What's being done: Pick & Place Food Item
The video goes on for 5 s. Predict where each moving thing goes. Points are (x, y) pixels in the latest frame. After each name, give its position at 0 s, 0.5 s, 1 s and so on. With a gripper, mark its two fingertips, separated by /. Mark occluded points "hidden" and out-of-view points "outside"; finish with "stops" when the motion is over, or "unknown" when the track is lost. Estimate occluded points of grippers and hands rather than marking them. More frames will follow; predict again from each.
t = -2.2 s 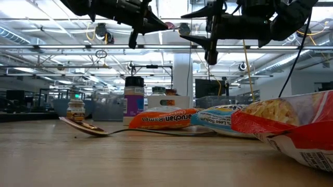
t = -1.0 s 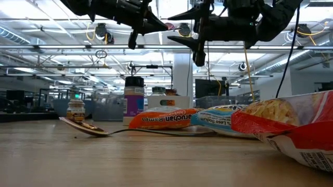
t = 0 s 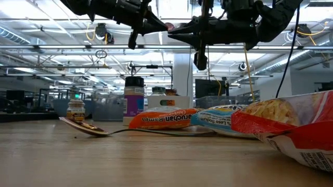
iridescent metal spoon: (171, 28) (172, 23) (178, 18) (192, 19) (206, 27) (214, 38) (217, 59) (210, 60) (206, 74) (212, 88) (219, 97)
robot's left gripper: (167, 28)/(168, 27) (168, 29)/(170, 21) (163, 17)/(164, 4) (139, 4)/outside (121, 7)/outside (128, 13)/(131, 1) (136, 22)/(139, 10) (137, 23)/(140, 11) (135, 27)/(138, 15) stops
robot's right gripper: (167, 36)/(167, 36) (167, 34)/(167, 34) (172, 30)/(172, 30) (193, 28)/(193, 28) (216, 41)/(216, 41) (220, 52)/(220, 52) (228, 75)/(229, 75) (218, 75)/(218, 75) (221, 86)/(221, 86) (229, 98)/(229, 98) (234, 107)/(234, 107)

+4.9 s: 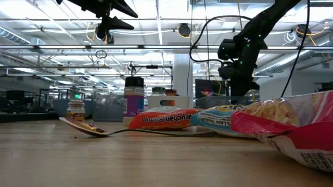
iridescent metal spoon: (218, 95) (221, 102) hidden hidden hidden hidden hidden hidden hidden hidden hidden
robot's left gripper: (134, 28)/(138, 17) (134, 29)/(138, 17) (134, 29)/(138, 17) (140, 33)/(144, 21) (142, 30)/(145, 18) (142, 30)/(145, 18) (143, 29)/(145, 17) (124, 7)/outside (91, 12)/outside (94, 25)/(95, 14) (111, 28)/(112, 15)
robot's right gripper: (234, 106)/(234, 106) (235, 112)/(235, 112) (232, 112)/(232, 112) (231, 114)/(231, 114) (230, 118)/(230, 118) (230, 118)/(231, 119) (223, 112)/(228, 114) (211, 75)/(215, 78) (194, 51)/(197, 57) (182, 21)/(182, 30) (168, 2)/(170, 11)

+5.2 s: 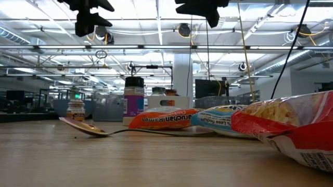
robot's left gripper: (111, 26)/(113, 11) (72, 32)/(77, 16) (36, 43)/(44, 32) (53, 64)/(60, 52) (57, 91)/(66, 83) (51, 105)/(62, 100) (48, 108)/(59, 103) (42, 111)/(64, 101) (46, 111)/(67, 99) (53, 107)/(71, 97) (61, 105)/(77, 103)
robot's right gripper: (173, 7)/(174, 14) (184, 31)/(185, 38) (177, 18)/(179, 26) (175, 20)/(176, 29) (174, 23)/(176, 31) stops

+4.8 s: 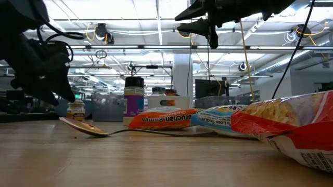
small spice jar with orange label: (76, 111) (76, 111) (76, 111) (76, 111) (76, 111) (76, 111) (82, 111) (86, 111) stops
robot's left gripper: (59, 105)/(75, 101) (61, 107)/(78, 104) (62, 114)/(81, 108) (66, 117)/(84, 112) (67, 124)/(86, 120) (67, 124)/(86, 120) (70, 124)/(81, 122) (80, 121)/(84, 120) (76, 124)/(84, 121) (75, 123)/(88, 119) (80, 120)/(96, 116)

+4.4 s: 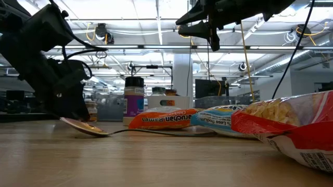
small spice jar with orange label: (88, 111) (88, 111) (88, 111) (88, 111) (90, 111) (100, 89) (114, 42) (133, 12) (152, 2) (154, 5) (156, 4)
robot's left gripper: (74, 124)/(87, 120) (79, 120)/(95, 117) (83, 120)/(99, 117) (85, 121)/(96, 118) (86, 120)/(95, 118) (97, 109)/(102, 101) (118, 47)/(119, 31) (133, 14)/outside (152, 9)/outside (154, 12)/outside (158, 7)/outside
robot's right gripper: (175, 27)/(177, 35) (175, 27)/(177, 35) (175, 27)/(177, 35) (175, 27)/(177, 35) (175, 27)/(177, 35) (175, 27)/(177, 35) (174, 17)/(175, 25) outside/(168, 6) outside/(162, 4) outside/(152, 5) outside/(152, 5)

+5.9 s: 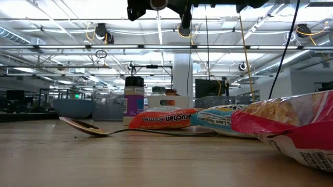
small spice jar with orange label: (159, 2) (158, 2) (158, 3) (160, 3) (170, 6) (180, 19) (183, 40) (182, 61) (164, 68) (165, 61) (165, 54)
robot's left gripper: (158, 7)/outside (159, 9)/outside (157, 9)/outside (147, 15)/outside (131, 12)/outside outside (119, 15)/outside (124, 24)/(126, 1) (123, 28)/(125, 9) (123, 39)/(127, 22) (144, 47)/(151, 29)
robot's right gripper: outside/(152, 3) outside/(152, 3) outside/(152, 3) outside/(153, 3) outside/(165, 7) (175, 9)/(178, 19) (184, 34)/(188, 43) (176, 58)/(182, 64) (159, 66)/(166, 69) (164, 67)/(168, 70) (162, 46)/(165, 48)

